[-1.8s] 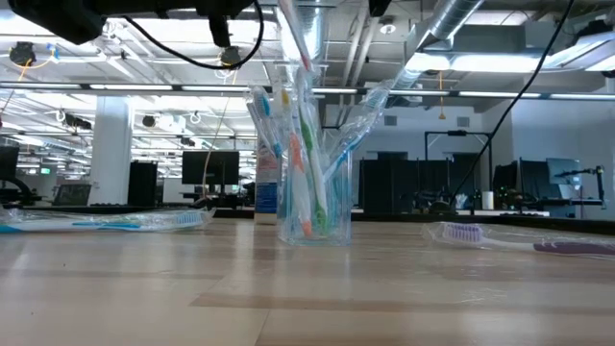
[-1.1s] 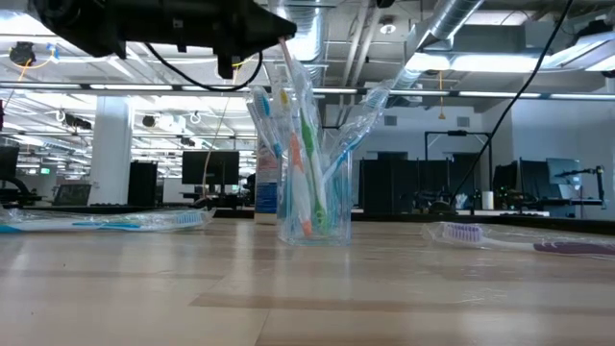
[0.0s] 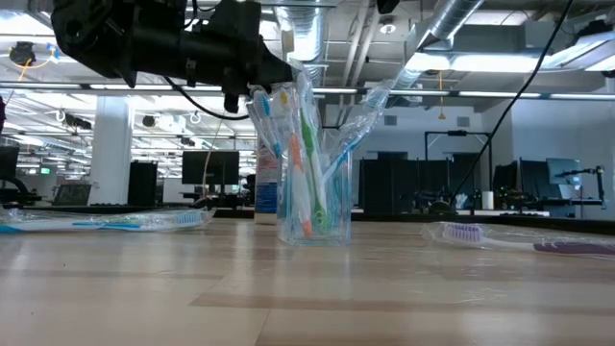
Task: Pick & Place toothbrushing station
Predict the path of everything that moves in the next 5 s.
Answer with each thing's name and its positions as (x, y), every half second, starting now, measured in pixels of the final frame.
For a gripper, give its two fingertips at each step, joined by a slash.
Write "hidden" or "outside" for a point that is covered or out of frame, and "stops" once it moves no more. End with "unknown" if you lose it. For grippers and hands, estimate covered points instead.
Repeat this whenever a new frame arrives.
wrapped pink toothbrush: (293, 121) (293, 129) (292, 138) (291, 147) (290, 156) stops
robot's left gripper: (304, 80)/(305, 78) (305, 88)/(306, 87) (306, 88)/(308, 84) (305, 89)/(310, 81) (303, 80)/(307, 73) (303, 70)/(304, 67) (302, 77)/(302, 77) (302, 81)/(302, 80) (294, 52)/(294, 52) (254, 43)/(254, 41) (188, 129)/(188, 128)

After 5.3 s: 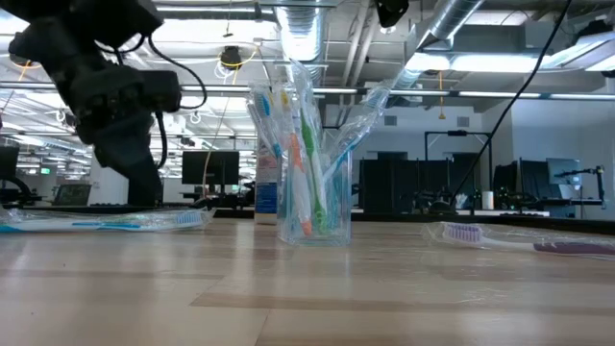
wrapped blue toothbrush: (101, 222) (101, 222) (101, 222) (101, 222) (97, 221) (112, 192) (149, 111) (191, 33) (227, 6) (263, 5) (283, 5)
robot's left gripper: (160, 193)/(161, 190) (149, 220)/(149, 218) (157, 218)/(158, 217) (149, 224)/(150, 221) (143, 228)/(143, 227) (159, 204)/(159, 204) (196, 88)/(196, 88) outside outside outside outside

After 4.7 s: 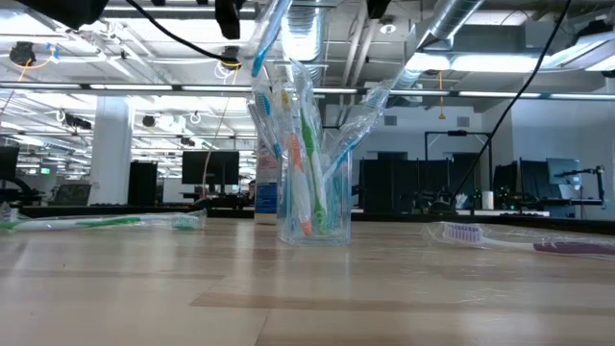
wrapped blue toothbrush: (279, 5) (285, 5) (286, 5) (304, 5) (327, 6) (338, 37) (337, 85) (328, 101) (324, 129) (323, 133) (322, 134)
wrapped green toothbrush: (310, 150) (310, 150) (310, 150) (310, 150) (310, 150) (310, 150) (310, 150) (311, 152) (327, 152) (332, 151) (332, 150)
robot's right gripper: outside outside outside outside outside outside (332, 25)/(332, 25) (323, 38)/(323, 38) (313, 74)/(313, 74) (313, 89)/(313, 92) (313, 86)/(313, 90)

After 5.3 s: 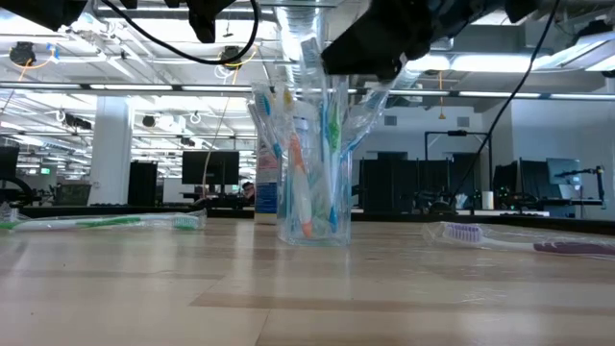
wrapped purple toothbrush: (531, 241) (531, 241) (531, 241) (531, 241) (531, 241) (531, 241) (531, 241) (530, 241) (526, 231) (499, 169) (459, 68)
robot's right gripper: (321, 64)/(320, 73) (374, 54)/(369, 64) (470, 122)/(461, 130) (505, 184)/(495, 186) (509, 242)/(500, 237) (501, 232)/(492, 229) (501, 254)/(493, 248) (495, 256)/(490, 253) (483, 245)/(483, 245) (452, 168)/(452, 168) (405, 40)/(405, 40)

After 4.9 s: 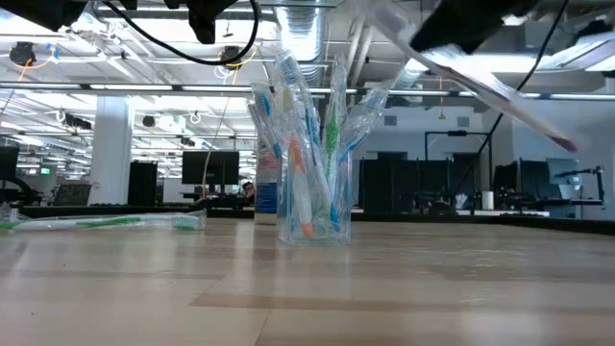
wrapped purple toothbrush: (468, 78) (421, 30) (391, 22) (360, 14) (342, 10) (355, 10) (362, 10) (362, 10) (367, 9) (368, 9) (345, 10)
robot's right gripper: (413, 55)/(413, 55) outside outside outside outside outside outside outside outside outside outside

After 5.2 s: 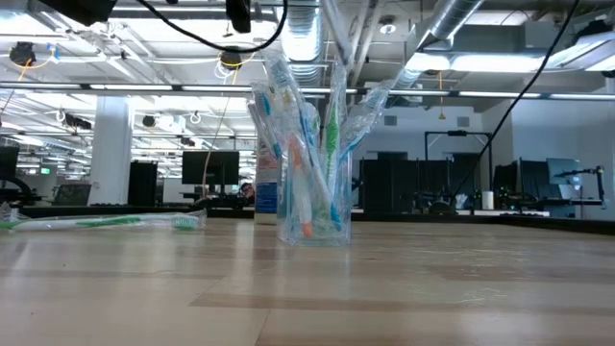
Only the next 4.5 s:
wrapped blue toothbrush: (307, 140) (307, 142) (307, 144) (306, 145) (305, 147) (303, 154) stops
wrapped purple toothbrush: (331, 10) (320, 16) (317, 45) (318, 71) (318, 86) (318, 103) (320, 109) (322, 116) (323, 117) (321, 111)
robot's left gripper: outside outside outside (313, 19)/(313, 17) (315, 41)/(315, 40) (318, 60)/(318, 59) (318, 60)/(318, 59) (322, 76)/(323, 75) (322, 75)/(323, 73) (322, 77)/(324, 68)

